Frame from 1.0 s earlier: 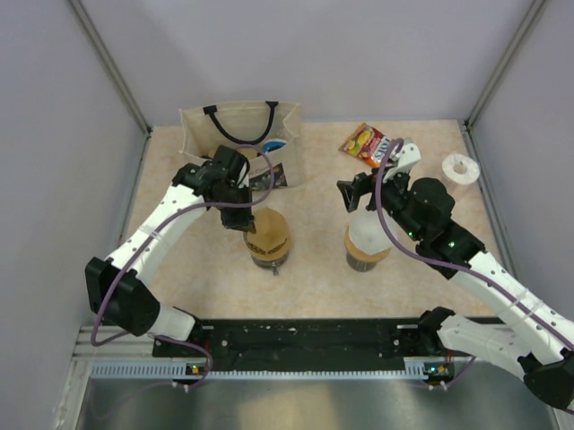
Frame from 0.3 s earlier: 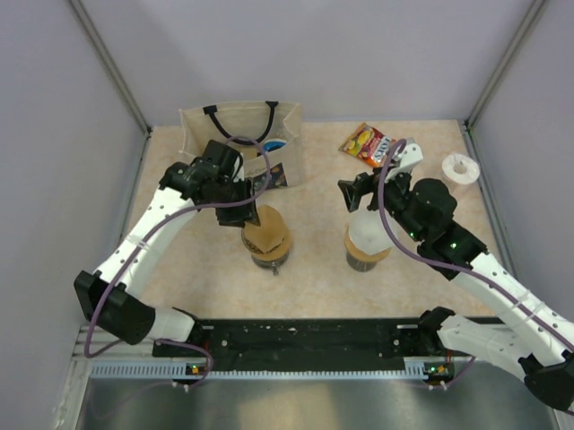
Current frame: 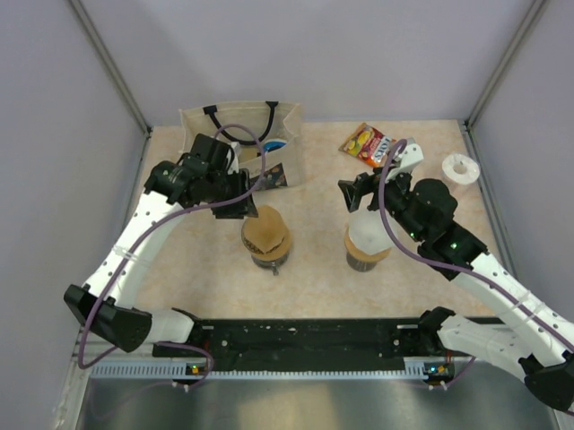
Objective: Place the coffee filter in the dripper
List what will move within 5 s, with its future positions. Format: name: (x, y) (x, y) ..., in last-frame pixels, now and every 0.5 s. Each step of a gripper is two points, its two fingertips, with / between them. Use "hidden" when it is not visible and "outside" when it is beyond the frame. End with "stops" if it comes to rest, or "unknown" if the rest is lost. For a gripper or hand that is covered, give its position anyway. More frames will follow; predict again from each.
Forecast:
robot's left gripper: (243, 216)/(257, 214) (257, 221)/(271, 220) (260, 227)/(274, 227) (259, 230)/(276, 231) (260, 236)/(276, 237) (259, 236)/(275, 238) (259, 236)/(276, 237) (263, 234)/(276, 236) (266, 235)/(273, 236) (263, 224)/(270, 225) (194, 175)/(229, 163)
robot's right gripper: (340, 181)/(373, 168) (340, 181)/(373, 168) (341, 180)/(375, 167) (342, 182)/(375, 170) (343, 182)/(376, 170) (343, 182)/(377, 170) (344, 182)/(377, 170) (344, 182)/(377, 170) (344, 182)/(377, 170) (344, 182)/(377, 170) (361, 172)/(398, 166)

